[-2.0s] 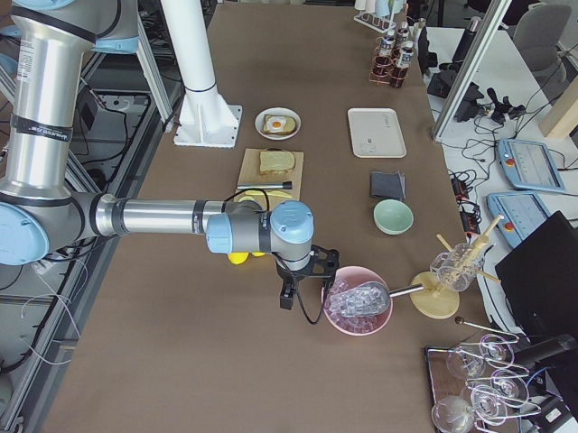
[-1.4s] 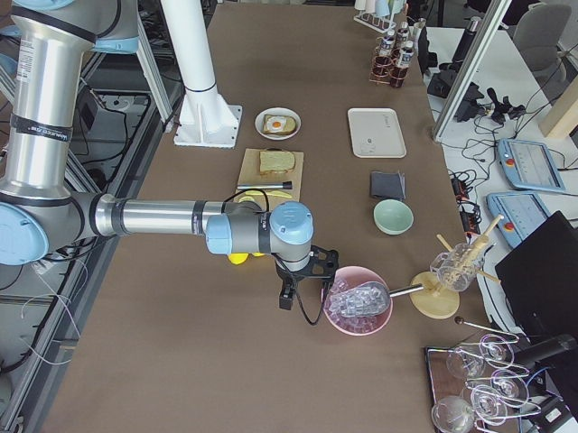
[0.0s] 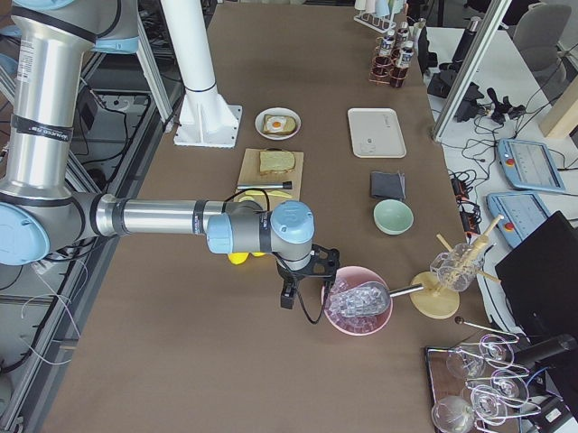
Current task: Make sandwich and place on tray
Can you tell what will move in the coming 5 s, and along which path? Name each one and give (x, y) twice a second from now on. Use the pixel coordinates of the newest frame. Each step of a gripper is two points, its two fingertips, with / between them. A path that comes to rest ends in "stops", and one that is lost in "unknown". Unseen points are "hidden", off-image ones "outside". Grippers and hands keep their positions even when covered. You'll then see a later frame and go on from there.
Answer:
robot's left gripper: outside outside outside/(334, 3) (343, 4)/(337, 9) (342, 25)/(334, 28) (330, 54)/(325, 59) (315, 74)/(311, 80) (311, 79)/(306, 86) stops
robot's right gripper: (297, 272)/(290, 302) (303, 264)/(299, 294) (309, 243)/(310, 274) (308, 215)/(312, 245) (311, 203)/(315, 231) (308, 181)/(309, 206) (292, 163)/(292, 186) (278, 156)/(277, 177) (277, 156)/(276, 175) (272, 157)/(272, 176) (269, 162)/(269, 175)

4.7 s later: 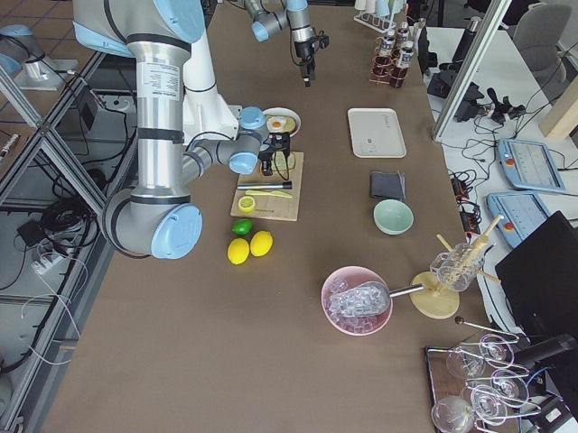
plain bread slice: (277, 161) (277, 161) (278, 161) (281, 150) (286, 133) (287, 122) (281, 122) stops
robot's right gripper: (270, 160)/(270, 175) (268, 163)/(268, 175) (268, 168)/(268, 172) (270, 158)/(270, 160) (278, 139)/(278, 140) (275, 120)/(275, 121) (271, 120)/(271, 121) (269, 119)/(269, 120) (268, 121)/(268, 121) (272, 117)/(272, 128) (299, 130)/(297, 148)

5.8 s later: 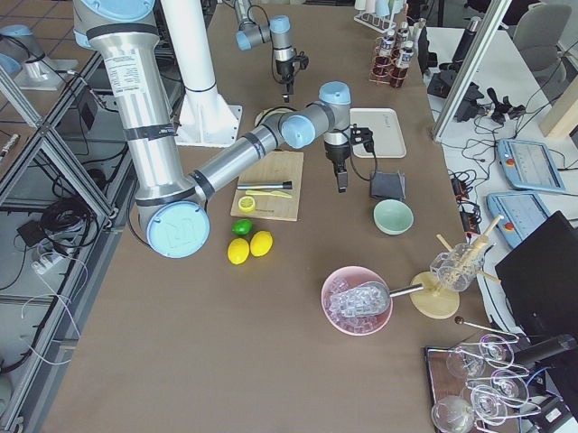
plain bread slice: (278, 120) (278, 120) (278, 120) (276, 119) (279, 118) (291, 116) (323, 113) (344, 114) (357, 119) (370, 123) (376, 125)
round white plate: (277, 124) (277, 124) (277, 124) (276, 124) (279, 123) (291, 120) (322, 117) (343, 119) (356, 123) (369, 128) (375, 130)
bread slice with fried egg: (279, 124) (279, 124) (278, 124) (277, 124) (280, 124) (292, 121) (323, 119) (344, 121) (357, 125) (370, 130) (376, 132)
robot's left gripper: (291, 93)/(287, 101) (286, 100)/(284, 106) (284, 107)/(283, 109) (280, 109)/(279, 111) (278, 111)/(278, 111) (292, 106)/(292, 107) (323, 103)/(323, 103) (354, 101)/(354, 101) (372, 105)/(372, 105) (376, 106)/(376, 108) (379, 97)/(377, 104)
robot's right gripper: (336, 173)/(341, 191) (341, 192)/(346, 213) (339, 199)/(343, 221) (339, 201)/(342, 223) (339, 203)/(342, 225) (338, 206)/(341, 229) (334, 215)/(336, 238) (328, 236)/(329, 262) (318, 261)/(320, 289) (310, 267)/(311, 297) (307, 269)/(308, 299)

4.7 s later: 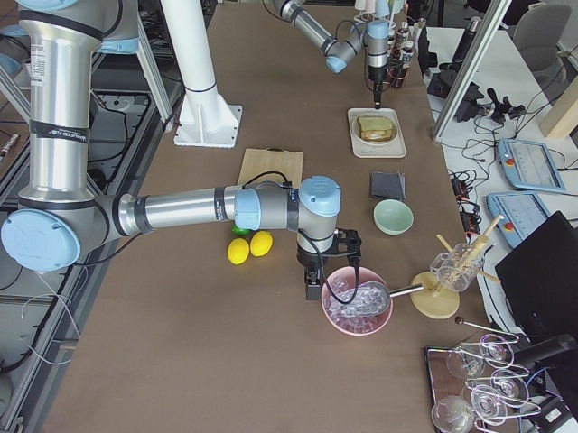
robot's left gripper: (378, 103)/(377, 108) (373, 86)/(370, 94) (353, 54)/(350, 60) (352, 18)/(346, 25) outside outside outside outside stops
robot's right gripper: (309, 268)/(310, 298) (306, 270)/(306, 300) (304, 273)/(304, 303) (303, 276)/(303, 306) (303, 277)/(302, 307) stops

